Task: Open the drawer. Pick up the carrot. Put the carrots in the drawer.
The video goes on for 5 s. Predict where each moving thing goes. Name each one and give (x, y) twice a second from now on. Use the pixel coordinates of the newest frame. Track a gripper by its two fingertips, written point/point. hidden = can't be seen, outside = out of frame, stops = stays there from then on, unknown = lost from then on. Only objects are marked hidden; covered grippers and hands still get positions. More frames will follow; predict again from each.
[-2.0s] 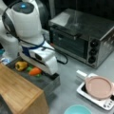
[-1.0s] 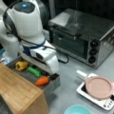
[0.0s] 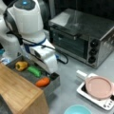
gripper: (47, 74)/(37, 66) (49, 72)/(43, 63) (45, 70)/(46, 60) (45, 64)/(49, 55) (46, 62)/(51, 53) (47, 59)/(54, 51) (47, 58)/(55, 47) (49, 61)/(57, 51) (50, 64)/(59, 54) (51, 63)/(60, 53) (50, 63)/(59, 54)

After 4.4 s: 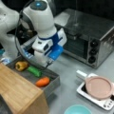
orange toy carrot: (43, 82) (43, 82) (43, 82) (43, 82) (43, 82) (42, 83) (40, 84) (38, 86) (37, 87) (34, 89) (33, 90)
gray fabric drawer: (33, 77) (33, 77) (33, 77) (33, 77) (33, 77) (32, 77) (30, 79) (28, 80) (27, 81) (24, 83) (24, 84)
yellow toy bell pepper: (21, 66) (21, 66) (21, 66) (21, 66) (21, 66) (21, 66) (19, 67) (17, 68) (16, 70) (14, 71) (13, 71)
green toy cucumber: (35, 71) (35, 71) (35, 71) (35, 71) (35, 71) (34, 72) (32, 73) (30, 75) (28, 76) (26, 77) (25, 77)
gripper: (50, 63)/(60, 53) (50, 63)/(59, 54) (47, 62)/(57, 53) (42, 59)/(51, 50) (42, 63)/(52, 55) (42, 65)/(52, 56) (40, 67)/(49, 59) (37, 68)/(47, 60) (35, 69)/(46, 61) (33, 71)/(44, 62) (33, 72)/(45, 63)

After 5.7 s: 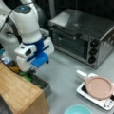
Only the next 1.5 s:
gripper: (35, 72)/(46, 63) (39, 70)/(50, 61) (44, 68)/(54, 59) (49, 65)/(58, 55)

